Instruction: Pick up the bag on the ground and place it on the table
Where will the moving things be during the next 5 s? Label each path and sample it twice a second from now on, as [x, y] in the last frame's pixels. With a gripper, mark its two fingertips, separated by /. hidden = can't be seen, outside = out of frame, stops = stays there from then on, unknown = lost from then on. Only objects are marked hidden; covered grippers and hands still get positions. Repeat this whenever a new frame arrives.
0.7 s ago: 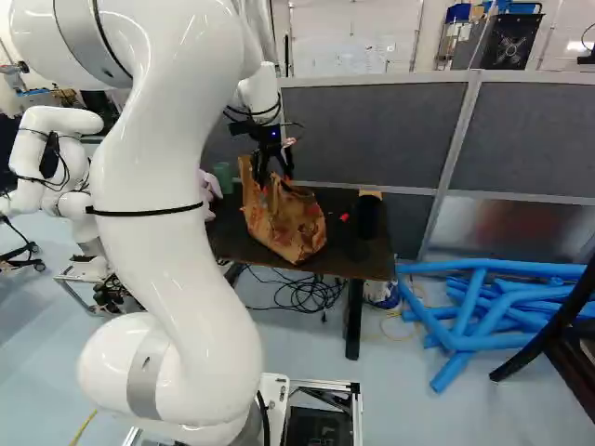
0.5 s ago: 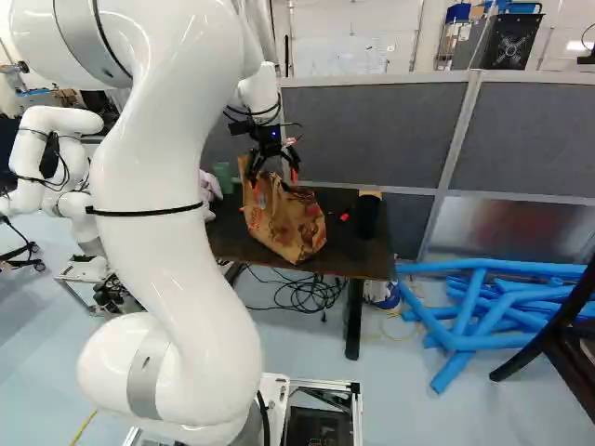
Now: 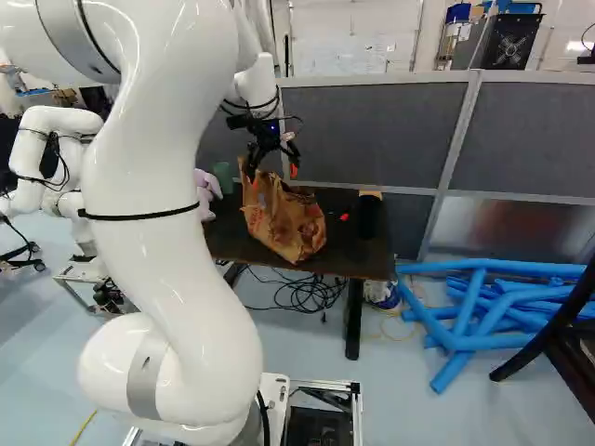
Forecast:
brown paper bag: [283, 215] [283, 215] [283, 215] [283, 215] [283, 214] [285, 211] [291, 201] [297, 191] [303, 181] [308, 173] [311, 169]
black gripper with orange fingertips: [252, 187]/[294, 177] [251, 180]/[292, 170] [246, 174]/[290, 163] [241, 168]/[287, 156] stops

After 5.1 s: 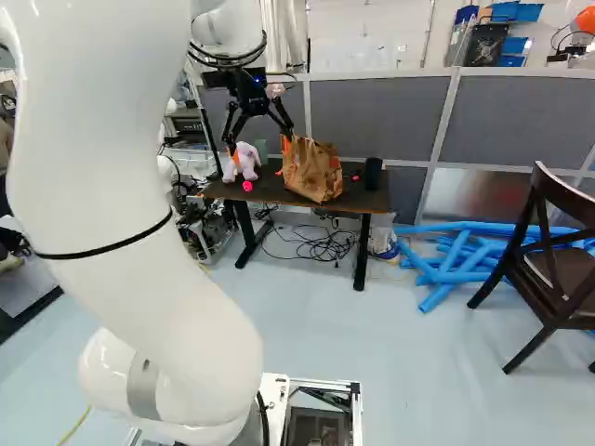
black gripper with orange fingertips: [239, 166]/[285, 153] [240, 168]/[286, 155] [241, 173]/[289, 159] [245, 180]/[291, 165] [248, 189]/[293, 172] [252, 196]/[295, 179] [255, 202]/[297, 186] [256, 207]/[297, 193] [256, 213]/[297, 201] [252, 216]/[295, 207] [247, 217]/[293, 212]

